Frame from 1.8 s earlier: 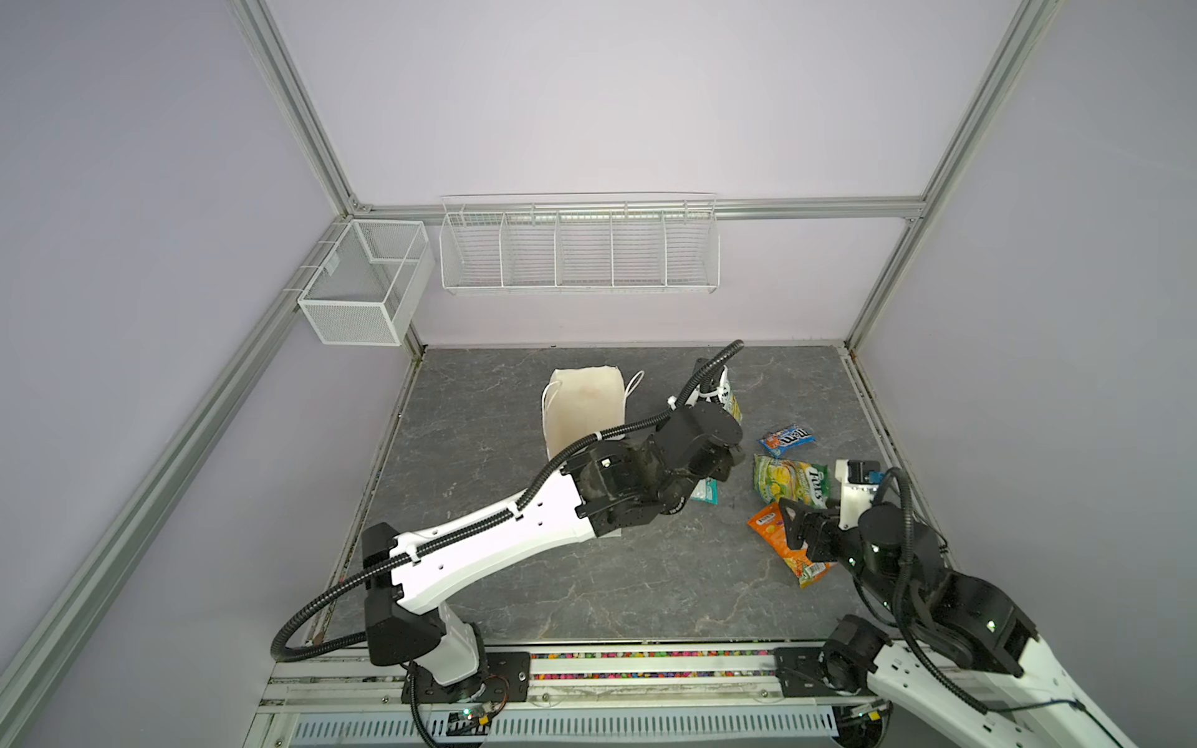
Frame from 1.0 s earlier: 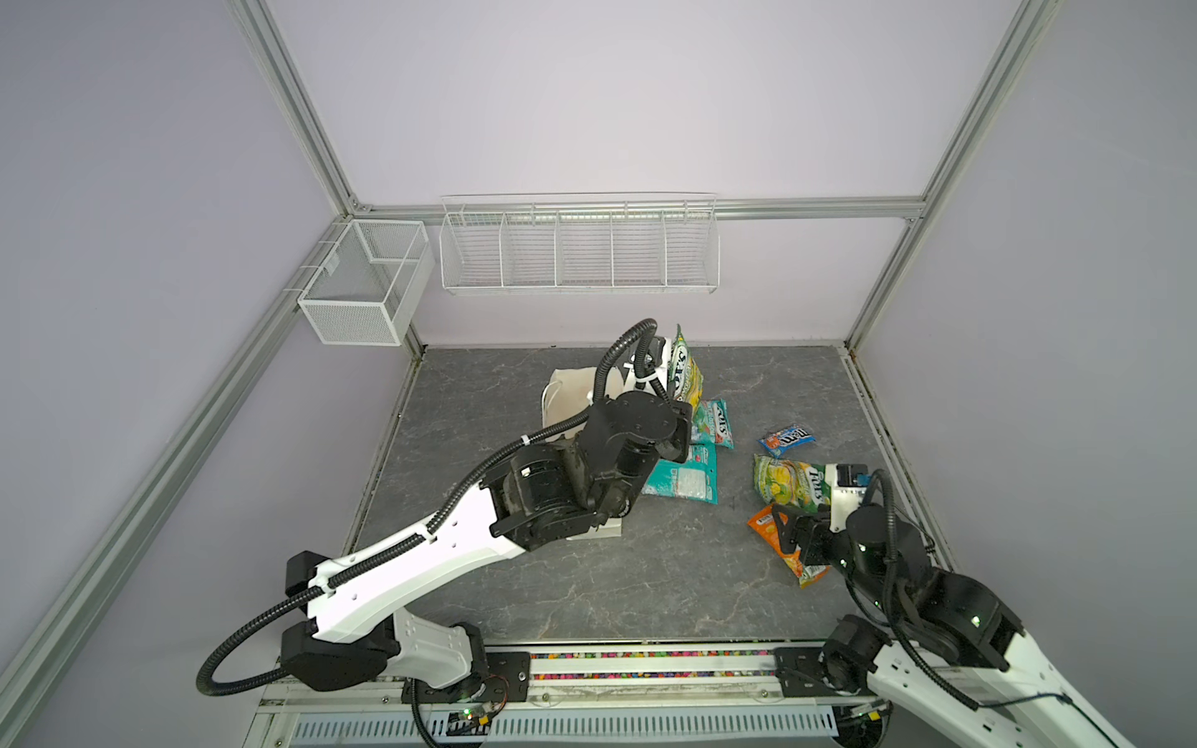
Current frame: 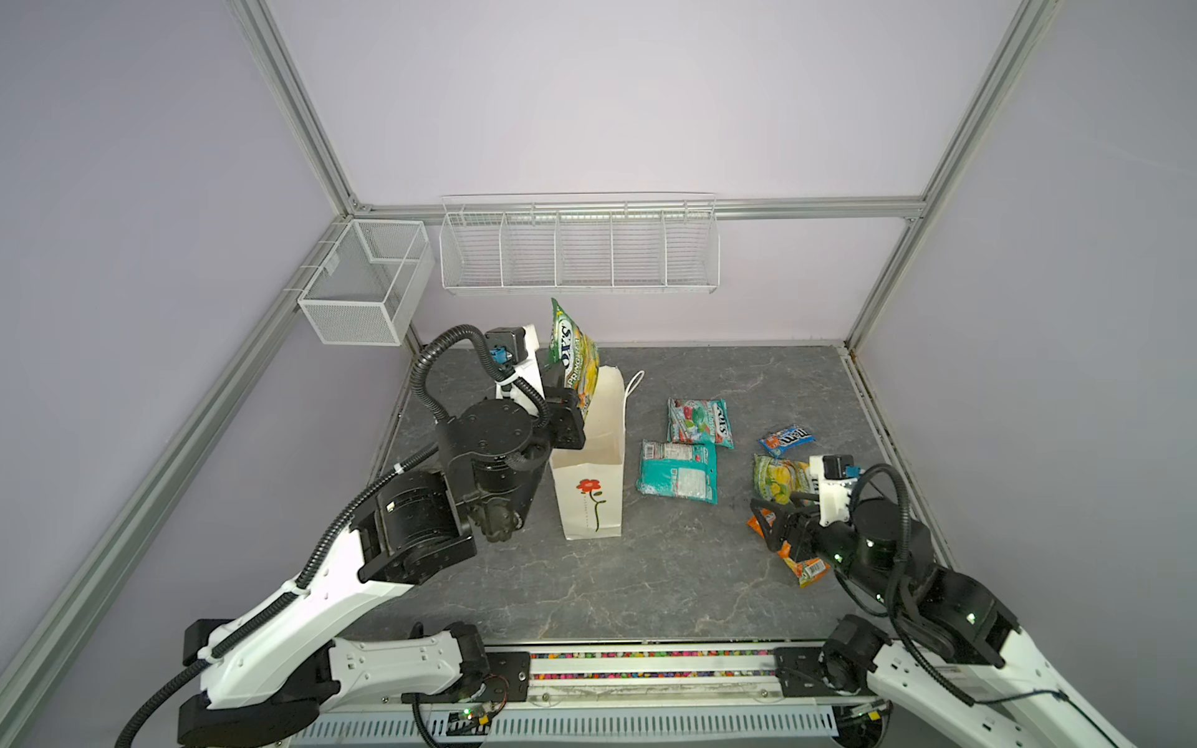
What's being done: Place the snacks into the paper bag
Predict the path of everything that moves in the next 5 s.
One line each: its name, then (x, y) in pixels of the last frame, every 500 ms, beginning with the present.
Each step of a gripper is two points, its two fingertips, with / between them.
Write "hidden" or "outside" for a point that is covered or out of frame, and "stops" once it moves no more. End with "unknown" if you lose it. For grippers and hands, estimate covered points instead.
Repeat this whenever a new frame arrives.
yellow-green snack packet: (574, 353) (570, 363) (576, 368) (579, 375) (587, 443) (589, 460) stops
left gripper: (570, 378)/(576, 378) (569, 383)/(574, 383) (578, 381)/(584, 381) (578, 381)/(588, 383) (566, 377)/(594, 379) (562, 377)/(595, 379) (551, 390)/(584, 392) (529, 404)/(561, 406) (509, 447)/(541, 447) (499, 467)/(531, 467) (495, 472)/(527, 472)
right gripper: (752, 501)/(763, 531) (748, 501)/(759, 531) (750, 503)/(761, 531) (752, 503)/(763, 531) (752, 503)/(763, 531) (747, 503)/(759, 531) (737, 503)/(751, 532) (720, 505)/(737, 537) stops

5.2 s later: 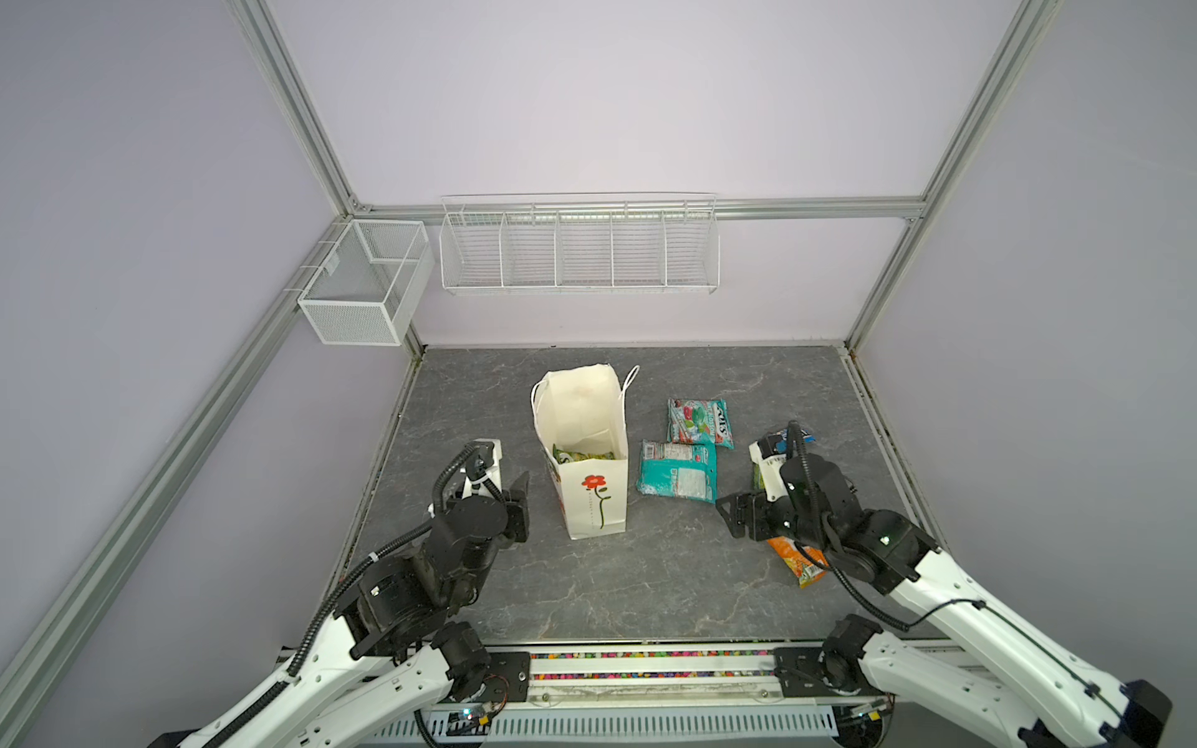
right gripper: (716, 499)/(731, 529) (713, 492)/(726, 518) (709, 482)/(721, 504) (707, 471)/(718, 492) (702, 467)/(715, 484) (698, 463)/(713, 479) (695, 461)/(711, 476) (695, 461)/(708, 474) (697, 462)/(707, 472) (701, 469)/(706, 474) (703, 472)/(707, 476)

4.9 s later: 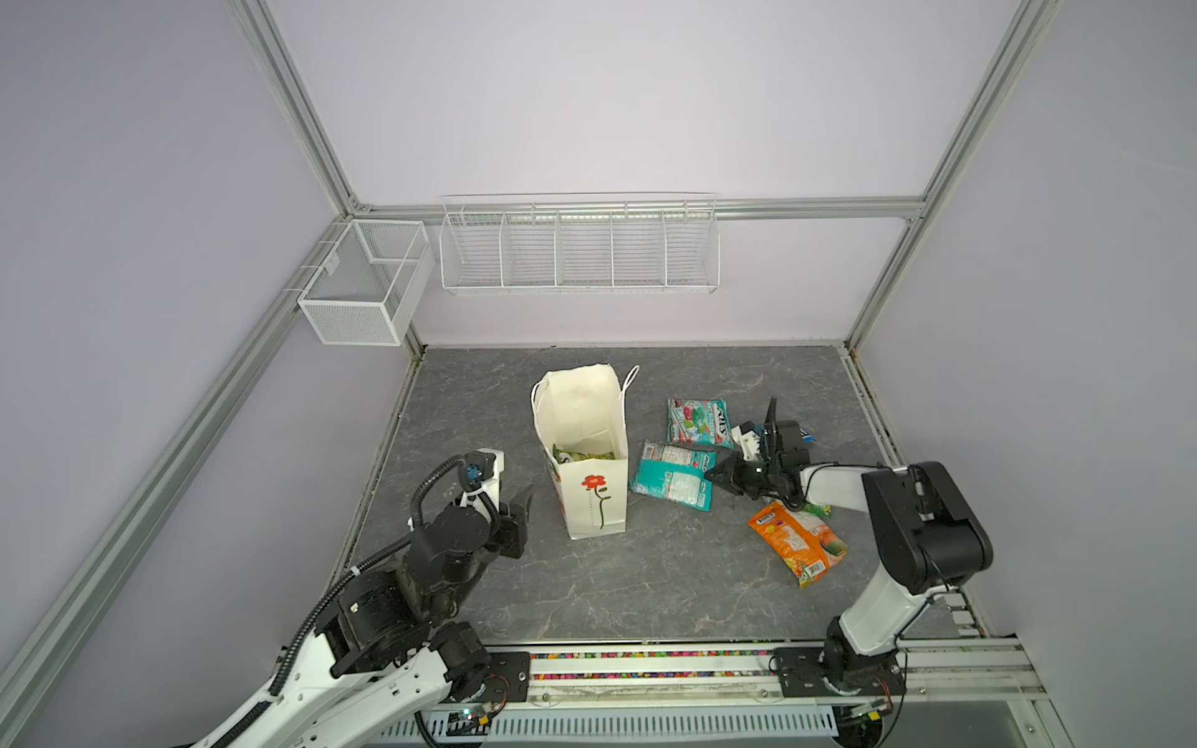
teal snack packet: (673, 477) (677, 473) (714, 460) (717, 445) (719, 430) (715, 414) (712, 402) (686, 395) (655, 390) (624, 385) (606, 385)
right gripper: (703, 473)/(707, 477) (705, 464)/(709, 467) (707, 438)/(709, 441) (712, 426)/(714, 430) (718, 414)/(718, 419) (721, 403)/(721, 408) (710, 385)/(710, 390) (685, 376)/(685, 382) (652, 371)/(652, 377) (619, 366)/(619, 372) (600, 367)/(600, 372)

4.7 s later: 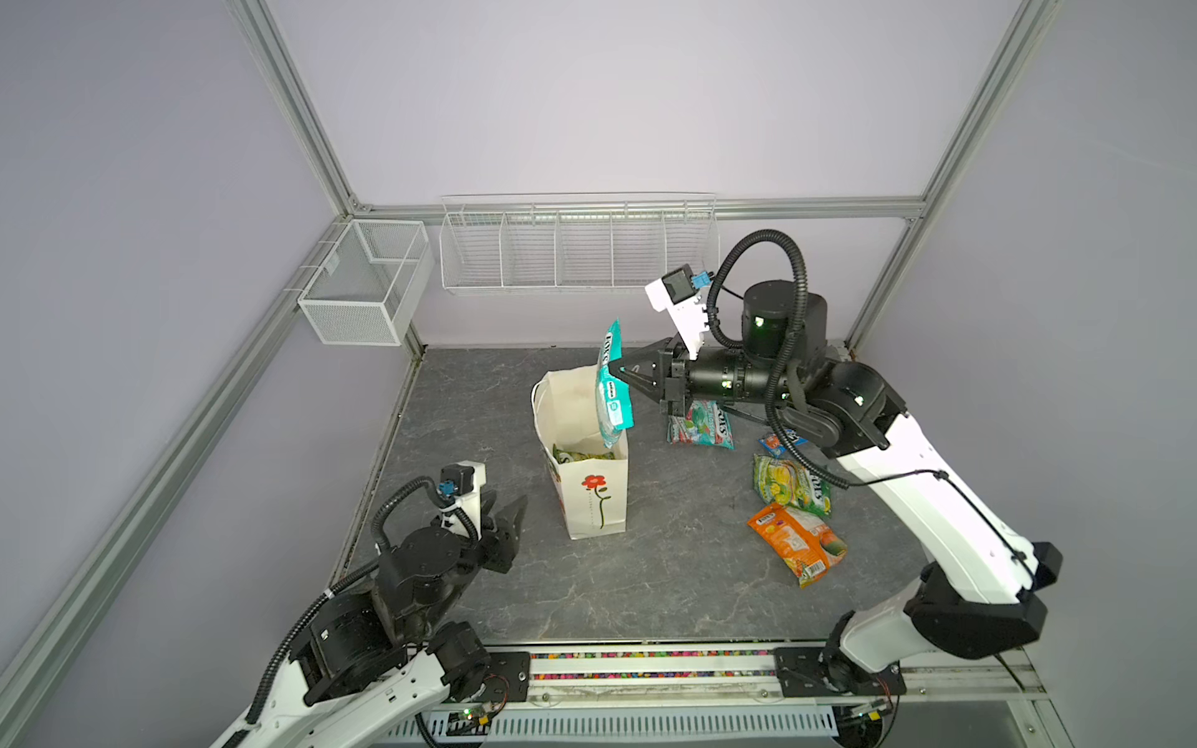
teal snack packet: (613, 383) (602, 386) (592, 389) (588, 391) (589, 417) (590, 448) (591, 456) (591, 456) hidden hidden (591, 456)
left gripper: (496, 490)/(526, 496) (496, 490)/(526, 496) (496, 490)/(526, 496) (496, 490)/(526, 496) (496, 490)/(526, 496) (496, 490)/(526, 496) (501, 491)/(531, 496) (519, 487)/(550, 495) (578, 477)/(609, 486) (648, 467)/(677, 477) (704, 446)/(731, 457)
right gripper: (608, 365)/(608, 370) (596, 368)/(596, 373) (587, 371)/(587, 376) (583, 372)/(584, 378) (581, 370)/(583, 378) (579, 368)/(581, 378) (578, 377)/(582, 386) (603, 397)/(609, 407) (661, 407)/(672, 417) (718, 412)/(730, 427) (765, 417)/(774, 442)

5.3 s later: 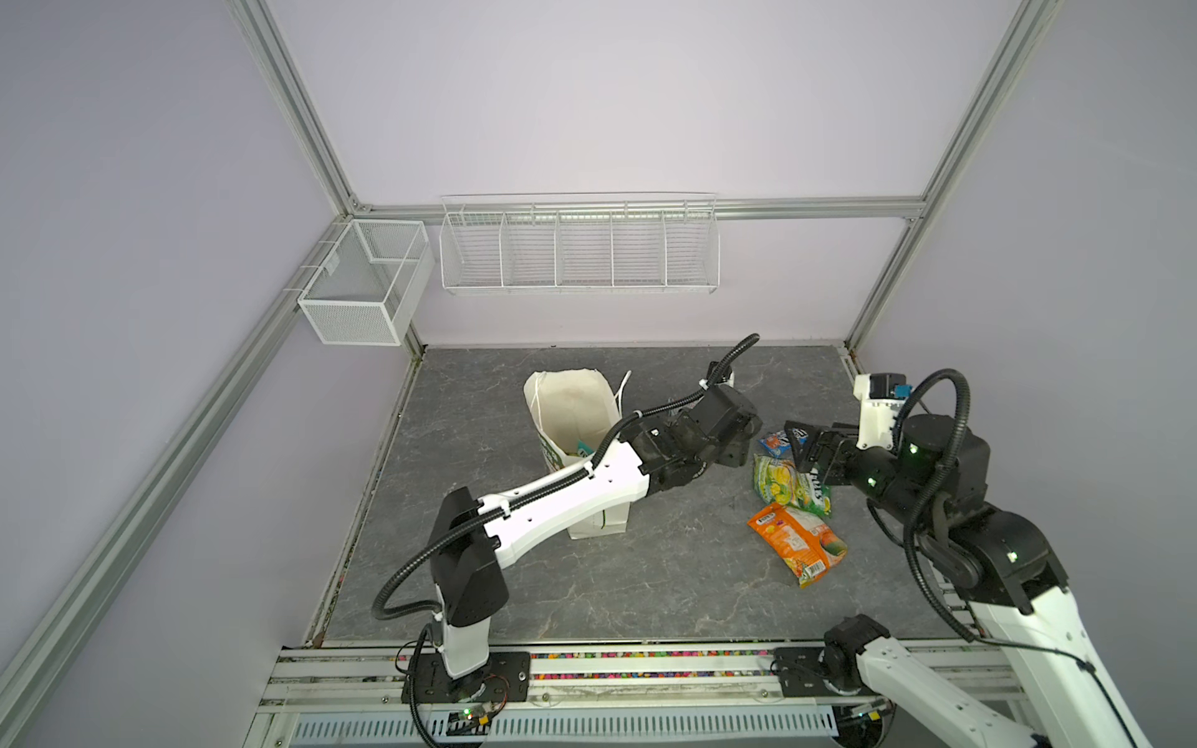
left gripper: (724, 424)/(750, 436) (718, 413)/(745, 424) (699, 410)/(726, 423) (685, 411)/(709, 425) (675, 413)/(696, 430) (674, 416)/(691, 431) (679, 419)/(688, 430) (682, 421)/(688, 428) (685, 423)/(688, 426) (690, 416)/(695, 419) (696, 410)/(701, 411)
right gripper: (785, 423)/(793, 453) (788, 428)/(795, 458) (782, 439)/(791, 469) (781, 446)/(790, 477) (784, 449)/(793, 481) stops

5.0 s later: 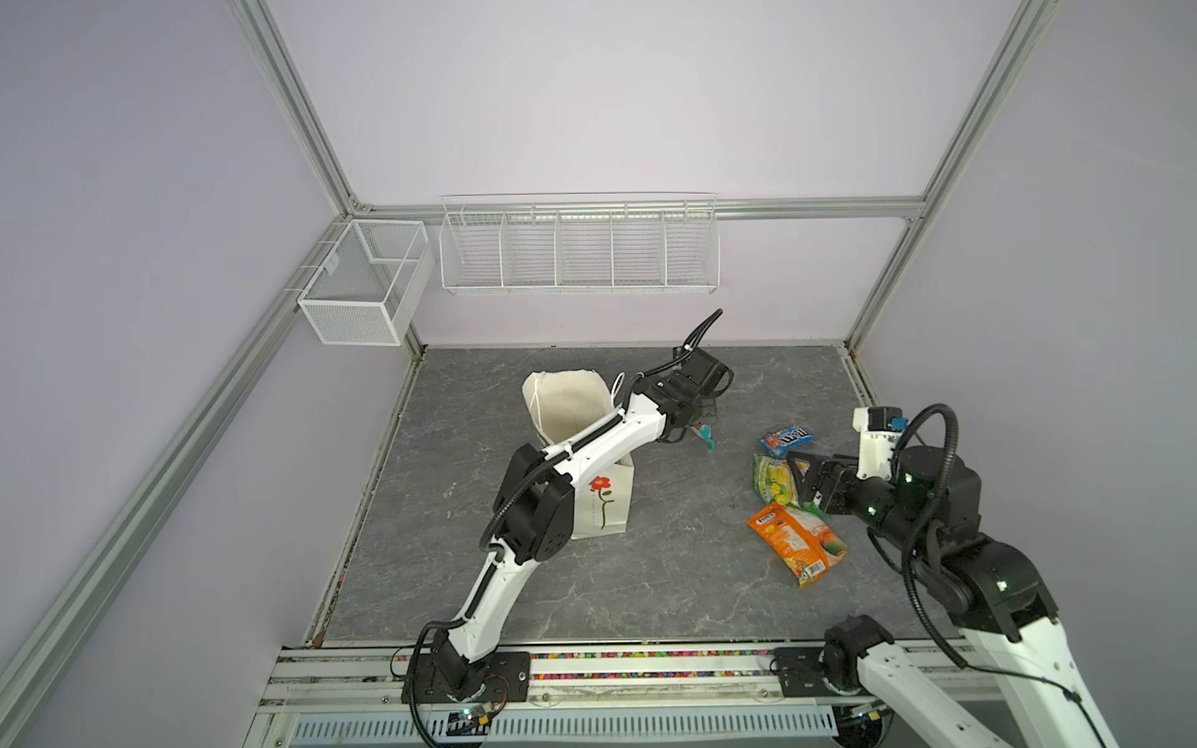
teal and red snack packet: (700, 415) (698, 406) (700, 393) (701, 391) (700, 376) (690, 368) (666, 363) (629, 356) (604, 363) (593, 434) (612, 640)
left gripper: (696, 410)/(701, 411) (698, 400)/(703, 402) (700, 387)/(705, 389) (701, 383)/(707, 385) (700, 372)/(705, 374) (688, 365)/(694, 367) (662, 359)/(668, 361) (627, 352)/(632, 353) (600, 352)/(606, 353) (572, 338)/(598, 338) (550, 346)/(582, 346)
right gripper: (787, 453)/(797, 486) (787, 456)/(797, 490) (784, 460)/(793, 492) (782, 464)/(791, 496) (782, 464)/(791, 497) (782, 464)/(793, 499) (780, 466)/(791, 501) (775, 466)/(787, 501) (771, 466)/(784, 501) (767, 469)/(780, 503) (761, 471)/(776, 503)

